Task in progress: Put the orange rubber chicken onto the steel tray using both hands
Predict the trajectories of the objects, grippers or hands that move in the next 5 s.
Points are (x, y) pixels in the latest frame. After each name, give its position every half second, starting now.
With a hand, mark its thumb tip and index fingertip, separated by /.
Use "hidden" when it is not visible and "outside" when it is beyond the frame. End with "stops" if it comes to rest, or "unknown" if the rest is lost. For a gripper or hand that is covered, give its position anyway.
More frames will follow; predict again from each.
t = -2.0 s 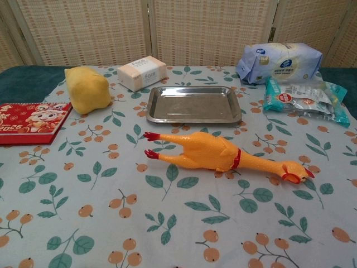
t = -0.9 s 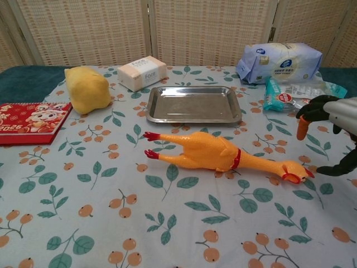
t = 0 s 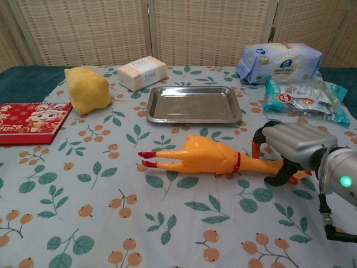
orange rubber chicken: (221, 160) (219, 166) (218, 158) (208, 143) (175, 132) (165, 122) (165, 119) (169, 116) (174, 116) (175, 114) (175, 112)
left robot hand: outside outside outside (0, 154)/(25, 96) (95, 149)/(132, 90) (126, 149)/(153, 99) (145, 142)/(166, 93) (149, 138)/(168, 89) (155, 140)/(173, 92) (164, 130)/(171, 95) (163, 128)/(172, 92)
right robot hand: (264, 180)/(255, 159) (254, 178)/(253, 163) (253, 164)/(256, 150) (239, 145)/(242, 131) (205, 137)/(211, 121) (194, 128)/(198, 112) (195, 125)/(198, 108) (197, 124)/(199, 106) (196, 119)/(199, 101) (193, 118)/(198, 97) (195, 116)/(200, 95)

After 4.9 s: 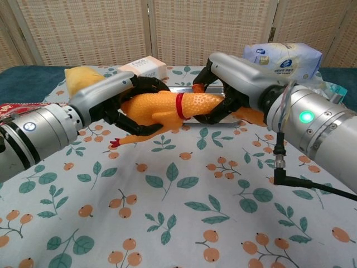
orange rubber chicken: (175, 112) (179, 113) (178, 111) (177, 106) (179, 105) (186, 102) (200, 95) (214, 85) (207, 79) (195, 74) (191, 89)
left robot hand: (163, 126)/(171, 92) (161, 137)/(177, 91) (161, 133)/(172, 91) (160, 122)/(167, 86) (158, 124)/(171, 79) (151, 115)/(165, 68) (122, 114)/(140, 68) (80, 103)/(91, 59) (78, 110)/(90, 68) (80, 122)/(94, 79) (79, 122)/(94, 81)
right robot hand: (194, 116)/(199, 95) (199, 115)/(204, 93) (198, 114)/(203, 92) (197, 112)/(202, 91) (200, 112)/(205, 90) (205, 111)/(211, 91) (218, 106)/(224, 87) (234, 95)/(240, 79) (226, 88)/(231, 74) (213, 84)/(217, 70) (206, 99)/(203, 63)

